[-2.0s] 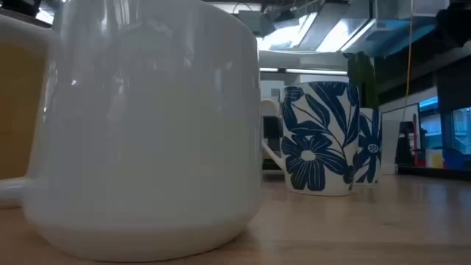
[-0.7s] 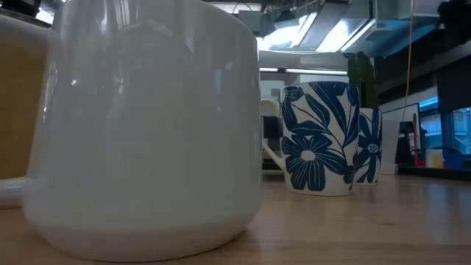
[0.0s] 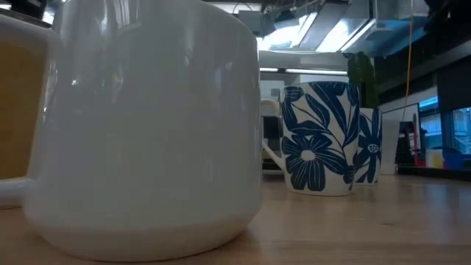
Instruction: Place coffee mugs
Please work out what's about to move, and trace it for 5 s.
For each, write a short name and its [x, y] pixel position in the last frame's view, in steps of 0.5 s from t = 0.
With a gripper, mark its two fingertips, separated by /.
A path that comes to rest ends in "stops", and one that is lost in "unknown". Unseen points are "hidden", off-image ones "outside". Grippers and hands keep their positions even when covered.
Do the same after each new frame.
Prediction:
blue floral mug: [315, 138] [315, 138] [315, 138] [315, 138] [315, 138] [315, 138] [315, 138] [315, 138] [308, 138] [304, 96] [273, 86]
robot's right gripper: outside outside outside outside outside outside [358, 14]/[316, 27] [338, 107]/[304, 108] [324, 120]/[321, 120] [327, 56]/[327, 57] [278, 64]/[277, 64]

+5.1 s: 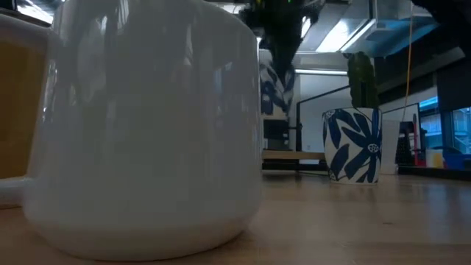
blue floral mug: [267, 84] [280, 126] [281, 127] [283, 127] [282, 127] [282, 127] [282, 127] [282, 127] [282, 127] hidden [282, 127]
white mug: [132, 129] [132, 129] [132, 129] [132, 129] [132, 129] [132, 129] [132, 129] [136, 127] [141, 123] [242, 90] [265, 43]
robot's right gripper: [279, 78]/[279, 78] [285, 117]/[285, 117] [288, 118]/[288, 118] [286, 118]/[284, 118] [274, 82]/[271, 84] outside/[214, 9] [194, 21]/[196, 46] [200, 55]/[201, 73] [203, 102]/[203, 114] [242, 135]/[242, 135] [254, 65]/[254, 65]

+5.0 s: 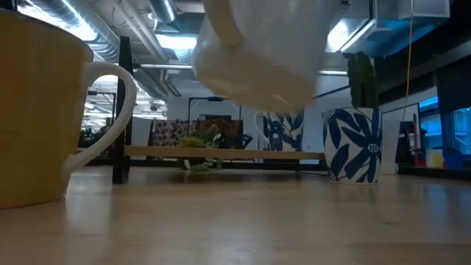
white mug: [265, 43] [250, 73] [242, 110] [234, 121] [227, 124] [227, 124] [227, 124] [229, 125] [233, 127] stops
robot's right gripper: [254, 65]/[254, 65] [252, 89]/[252, 89] [245, 117]/[245, 117] [245, 121]/[245, 121] [239, 117]/[244, 116] [205, 67]/[199, 65] [197, 97]/[191, 94] [201, 111]/[198, 108] [205, 112]/[203, 109] [208, 113]/[208, 111] [223, 73]/[223, 73]

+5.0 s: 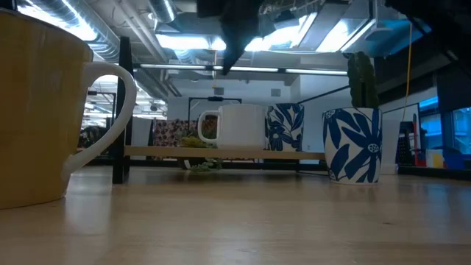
green mug: hidden hidden hidden hidden hidden [450, 119] [252, 107] [222, 100] [212, 110] [202, 110] [202, 110]
robot's right gripper: [223, 73]/[223, 73] outside/[304, 4] outside outside outside outside [251, 80]/[251, 80] [222, 76]/[222, 76] [215, 87]/[215, 87] [192, 76]/[194, 79] [229, 57]/[229, 58]

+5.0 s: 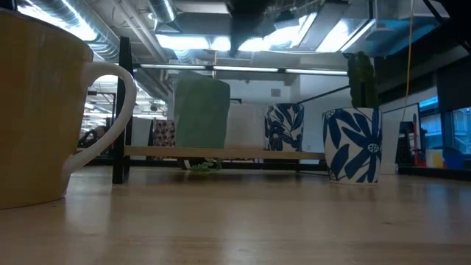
green mug: [202, 110] [200, 110] [185, 116] [183, 116] [180, 116] [168, 117] [156, 118] stops
robot's right gripper: [229, 57]/[229, 58] [209, 97]/[209, 97] [168, 78]/[168, 78] [200, 69]/[200, 69] [209, 101]/[209, 101] [184, 95]/[184, 95] [270, 75]/[270, 75] [401, 33]/[394, 42] outside outside outside

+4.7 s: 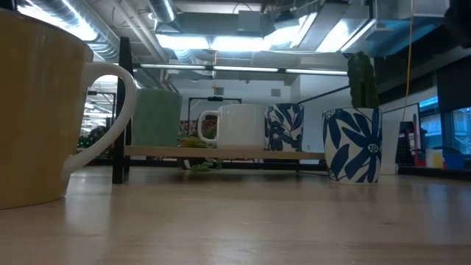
gray mug: hidden [468, 59] [286, 11] [305, 71] [309, 93] [316, 112] [314, 115] [313, 124] stops
blue daisy-patterned mug: [352, 146] [352, 146] [352, 146] [352, 146] [352, 146] [363, 146] stops
robot's right gripper: outside outside outside [300, 57]/[300, 57] [301, 83]/[301, 83] [308, 103]/[308, 103] [306, 106]/[306, 106] [305, 115]/[306, 115] [304, 111]/[308, 112] [283, 67]/[288, 71] [340, 56]/[339, 62]

